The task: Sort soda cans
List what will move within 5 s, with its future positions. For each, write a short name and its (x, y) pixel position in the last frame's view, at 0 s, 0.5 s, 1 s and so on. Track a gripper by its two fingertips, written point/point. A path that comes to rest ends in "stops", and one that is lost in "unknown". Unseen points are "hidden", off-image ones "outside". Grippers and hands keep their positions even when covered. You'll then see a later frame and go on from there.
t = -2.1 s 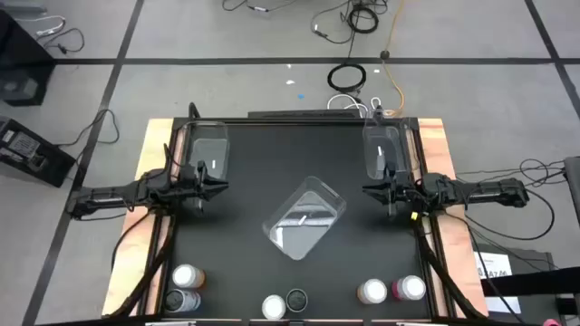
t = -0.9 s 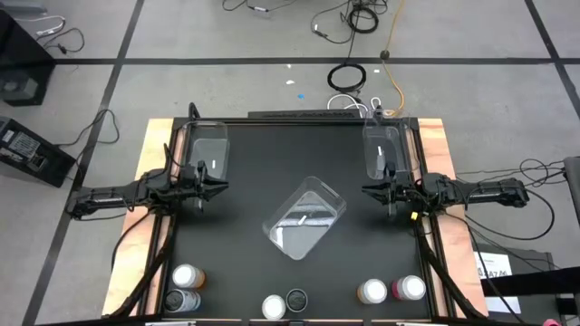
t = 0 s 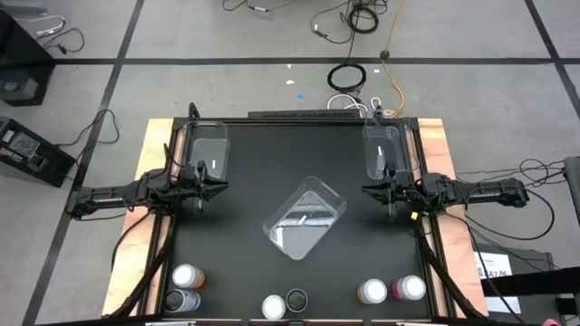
robot's right gripper: (361, 190)/(361, 187) (361, 190)/(361, 187) (361, 190)/(361, 187) (361, 190)/(361, 187) (364, 178)/(364, 176) (363, 162)/(363, 161) (357, 143)/(358, 143) (339, 166)/(345, 163) (327, 185)/(331, 179) (328, 196)/(332, 189) (329, 194)/(332, 190)

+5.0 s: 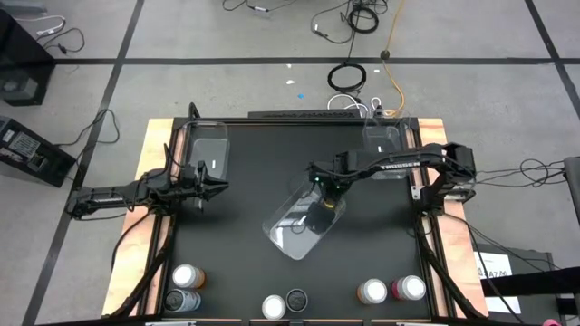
clear plastic container: (304, 218) (314, 217) (313, 208) (305, 196) (302, 190) (301, 187) stops
robot's right gripper: (329, 194)/(332, 190) (328, 183)/(328, 183) (313, 174)/(313, 174) (303, 161)/(303, 161) (301, 158)/(301, 158) (301, 152)/(301, 152) (299, 151)/(299, 151) (299, 151)/(299, 148) (298, 135)/(299, 131) (332, 131)/(334, 128) (359, 131)/(363, 130)

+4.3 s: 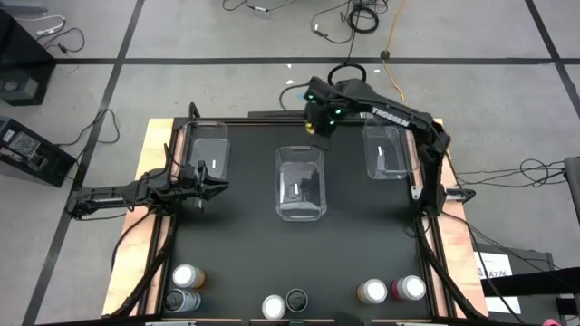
clear plastic container: (387, 148) (387, 148) (387, 148) (384, 149) (380, 152) (368, 170) (359, 179) (357, 182) stops
robot's right gripper: (319, 136)/(320, 133) (353, 128)/(357, 126) (361, 135)/(369, 133) (359, 143)/(367, 142) (357, 149)/(357, 149) (341, 172)/(341, 172) (333, 177)/(333, 177) (330, 185)/(330, 185) (329, 184)/(330, 184) (328, 184)/(332, 185) (331, 174)/(336, 175)

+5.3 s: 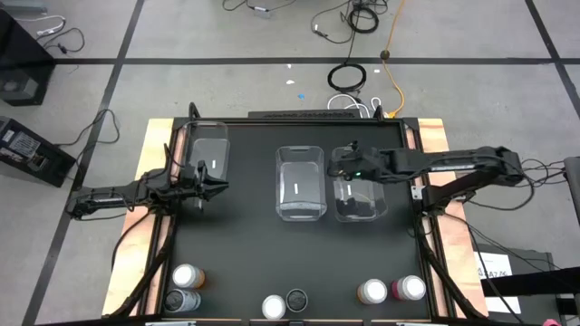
robot's left gripper: (229, 184)/(228, 187) (229, 184)/(228, 187) (229, 184)/(228, 187) (228, 183)/(228, 186) (216, 164)/(216, 165) (208, 143)/(208, 144) (221, 151)/(229, 159) (191, 152)/(205, 154) (173, 151)/(189, 152) (175, 151)/(190, 152) (179, 157)/(192, 157)
robot's right gripper: (335, 161)/(340, 161) (331, 159)/(335, 155) (335, 189)/(337, 184) (338, 191)/(340, 187) (336, 190)/(339, 187) (336, 188)/(339, 185) (337, 190)/(339, 186) (337, 189)/(339, 185) stops

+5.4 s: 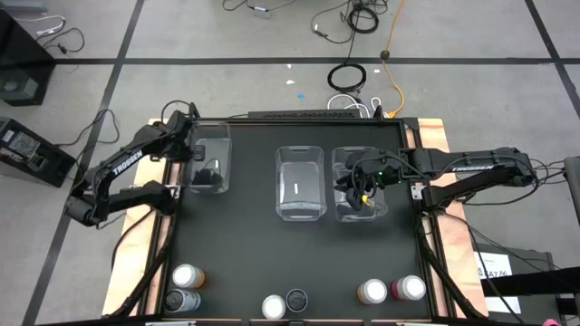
clear plastic container: (208, 158) (222, 168) (235, 181) (241, 187) stops
robot's left gripper: (187, 159)/(187, 159) (201, 171)/(201, 171) (215, 186)/(215, 186) (221, 192)/(221, 192) (222, 190)/(223, 190) (222, 190)/(225, 189) (222, 189)/(224, 189) (221, 186)/(224, 186) (220, 180)/(222, 180) (232, 171)/(233, 173) (236, 167)/(238, 171)

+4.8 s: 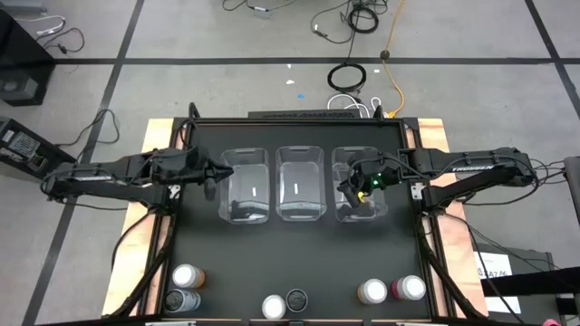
robot's left gripper: (234, 170)/(235, 172) (235, 162)/(240, 171) (239, 158)/(244, 168) (236, 151)/(246, 166) (238, 154)/(246, 169) stops
robot's right gripper: (336, 189)/(339, 185) (336, 188)/(339, 185) (336, 188)/(339, 185) (336, 189)/(339, 185) (336, 184)/(339, 180) (337, 180)/(340, 176) (334, 173)/(347, 161) (332, 173)/(346, 161) (335, 178)/(350, 161) (351, 205)/(366, 185) (356, 226)/(375, 210)

